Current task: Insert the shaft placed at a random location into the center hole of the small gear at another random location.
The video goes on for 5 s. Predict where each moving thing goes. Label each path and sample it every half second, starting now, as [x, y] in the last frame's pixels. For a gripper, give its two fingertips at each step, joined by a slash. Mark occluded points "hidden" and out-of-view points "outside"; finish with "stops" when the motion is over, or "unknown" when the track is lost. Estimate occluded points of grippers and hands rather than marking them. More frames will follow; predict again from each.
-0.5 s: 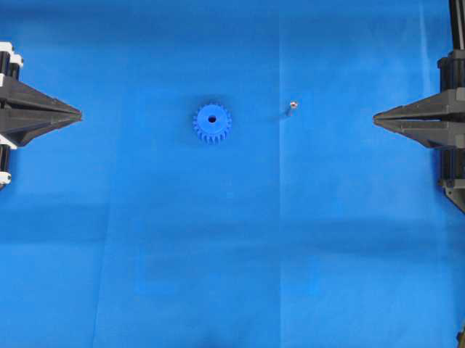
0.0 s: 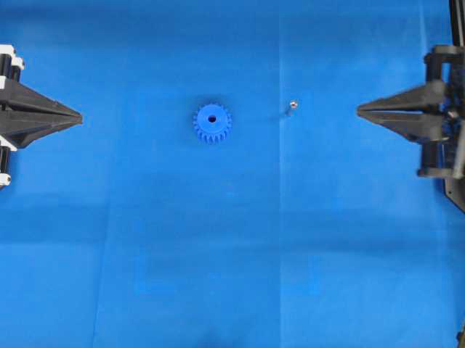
small metal shaft: [292, 108] [292, 108] [292, 108] [292, 108] [290, 107] [290, 105] [273, 105] [245, 107] [217, 110] [211, 112] [210, 115]
robot's right gripper: [362, 115]/[363, 106] [304, 116]/[314, 73] [286, 116]/[300, 81] [285, 109]/[293, 89] [288, 105]/[289, 101] [285, 102]/[286, 98] [276, 101]/[277, 97] [228, 105]/[229, 100] [204, 107]/[206, 102] [203, 113]/[204, 109] [203, 113]/[204, 109]

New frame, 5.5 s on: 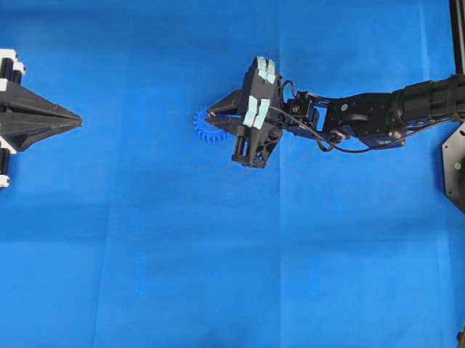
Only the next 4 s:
robot's right gripper: [204, 116]/[205, 112] [204, 116]/[205, 112] [203, 116]/[204, 112] [203, 116]/[204, 112] [198, 131]/[209, 98] [194, 136]/[205, 99] [192, 133]/[203, 94] [195, 132]/[206, 91] [198, 133]/[208, 92]

